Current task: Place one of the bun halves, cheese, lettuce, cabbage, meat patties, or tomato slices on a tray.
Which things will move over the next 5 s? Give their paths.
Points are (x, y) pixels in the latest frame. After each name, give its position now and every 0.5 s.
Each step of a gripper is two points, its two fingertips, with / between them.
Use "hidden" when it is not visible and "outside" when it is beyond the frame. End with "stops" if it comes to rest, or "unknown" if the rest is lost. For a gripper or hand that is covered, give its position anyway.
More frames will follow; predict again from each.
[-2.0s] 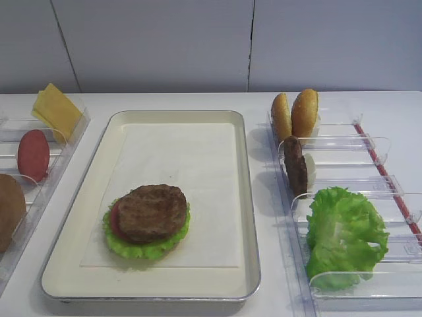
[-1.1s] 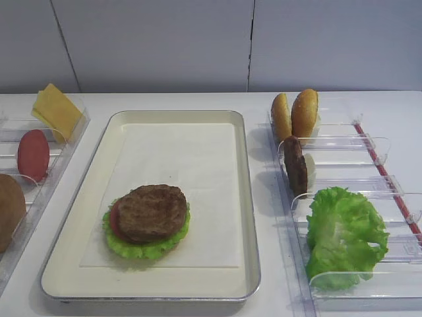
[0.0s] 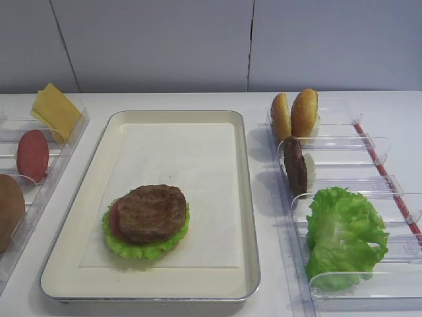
yellow cheese slice: (57, 112) (57, 112) (57, 112) (57, 112) (57, 112) (57, 112) (57, 113) (55, 100) (49, 68) (58, 49) (94, 79)
robot's left gripper: outside outside/(15, 41) (25, 49)/(48, 43) (55, 64)/(74, 60) (51, 79)/(69, 74) (61, 87)/(79, 82) (64, 96)/(80, 92) (69, 96)/(71, 96) (61, 65)/(62, 65) (60, 15)/(61, 15) (81, 70)/(81, 69)

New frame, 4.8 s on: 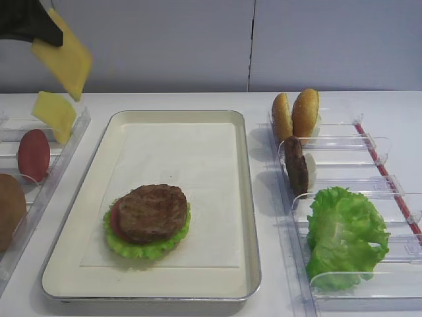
yellow cheese slice: (63, 55) (127, 105) (149, 126) (155, 150) (152, 179) (152, 192) (152, 198) (145, 201) (145, 206) stops
robot's left gripper: (65, 35)/(66, 35) (120, 94)/(121, 93) (149, 114)/(149, 114) (155, 131)/(155, 131) (139, 166)/(139, 165) (143, 178)/(144, 177) (140, 184)/(141, 183) (134, 192)/(136, 187) (130, 196)/(146, 170) (114, 179)/(133, 158) (62, 122)/(91, 110)

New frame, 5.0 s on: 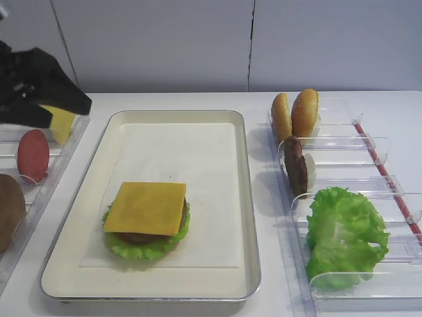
robot's left gripper: (62, 122)/(91, 110) outside outside stops

